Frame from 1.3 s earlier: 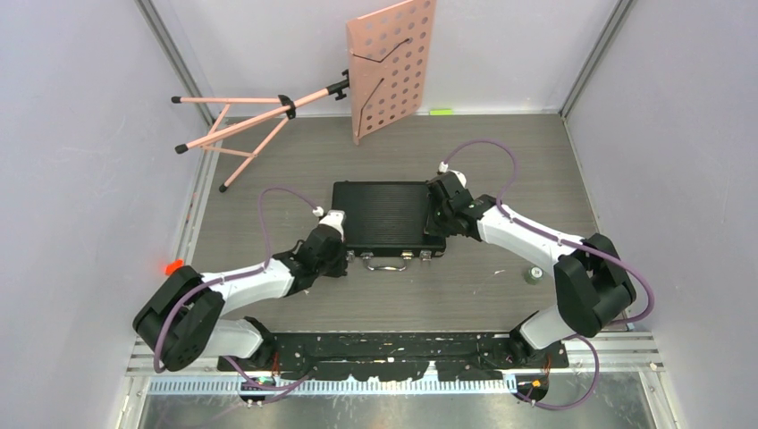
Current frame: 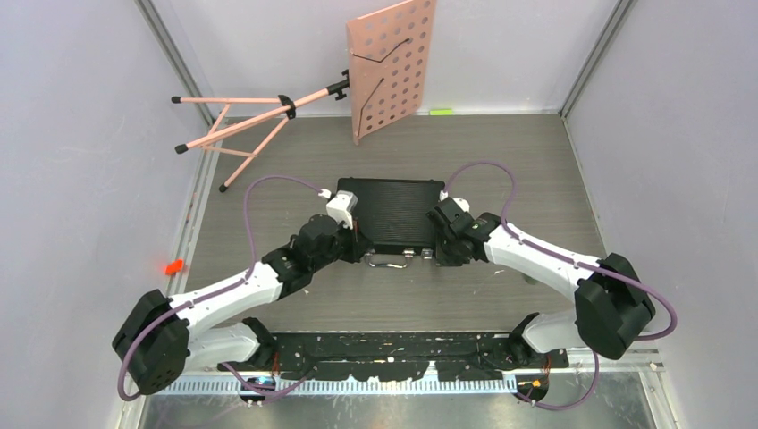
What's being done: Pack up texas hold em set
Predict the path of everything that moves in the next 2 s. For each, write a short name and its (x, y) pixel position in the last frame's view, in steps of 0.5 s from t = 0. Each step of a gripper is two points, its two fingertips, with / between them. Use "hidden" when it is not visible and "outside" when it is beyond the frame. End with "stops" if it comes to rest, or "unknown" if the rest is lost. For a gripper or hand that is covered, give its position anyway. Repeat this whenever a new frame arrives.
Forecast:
robot's left gripper: (370, 240)/(371, 240) (353, 233)/(353, 233) (347, 241)/(347, 241) (319, 235)/(329, 235) (261, 233)/(298, 228)
robot's right gripper: (441, 263)/(441, 263) (432, 254)/(432, 254) (431, 269)/(431, 269) (452, 245)/(459, 246) (504, 213)/(534, 227)

